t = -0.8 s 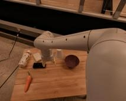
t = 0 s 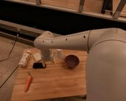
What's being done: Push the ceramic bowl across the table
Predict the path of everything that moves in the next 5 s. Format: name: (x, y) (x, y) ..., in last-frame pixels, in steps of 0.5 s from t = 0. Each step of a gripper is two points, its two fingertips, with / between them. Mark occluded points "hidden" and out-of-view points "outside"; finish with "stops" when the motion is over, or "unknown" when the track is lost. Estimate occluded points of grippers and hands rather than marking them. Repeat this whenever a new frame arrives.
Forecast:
robot's right gripper: (44, 66)/(56, 65) (44, 66)/(56, 65) (44, 66)/(56, 65) (44, 66)/(56, 65) (44, 66)/(56, 65) (44, 66)/(56, 65) (44, 66)/(56, 65) (44, 66)/(56, 65) (47, 65)/(59, 64) (51, 64)/(62, 63) (54, 63)/(64, 63)

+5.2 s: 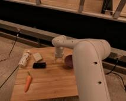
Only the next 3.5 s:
dark purple ceramic bowl: (72, 61) (74, 61) (78, 61) (82, 61) (86, 61) hidden hidden hidden
robot's right gripper: (54, 63)/(64, 63) (57, 62)/(67, 62) (61, 62)/(71, 63) (66, 62)/(76, 63) (71, 62)/(80, 63) (75, 61)/(85, 62) (78, 62)/(88, 63) (80, 59)/(90, 61)

